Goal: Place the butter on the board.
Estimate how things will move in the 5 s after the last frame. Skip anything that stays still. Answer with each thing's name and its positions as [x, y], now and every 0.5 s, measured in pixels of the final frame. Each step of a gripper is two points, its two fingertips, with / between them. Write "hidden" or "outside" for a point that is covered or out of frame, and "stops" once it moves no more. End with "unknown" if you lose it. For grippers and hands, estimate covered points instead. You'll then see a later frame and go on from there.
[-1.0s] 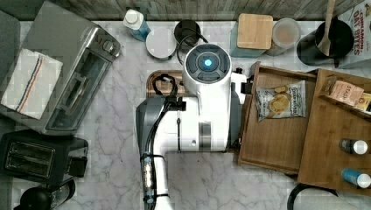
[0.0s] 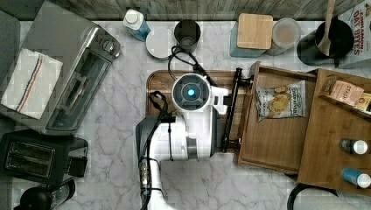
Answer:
gripper: [196, 106]/[192, 102] [174, 122]/[171, 118] [171, 132]/[168, 129] [174, 135]/[164, 122] [175, 133]/[161, 115] [173, 133]/[159, 114] [174, 134]/[159, 115] stops

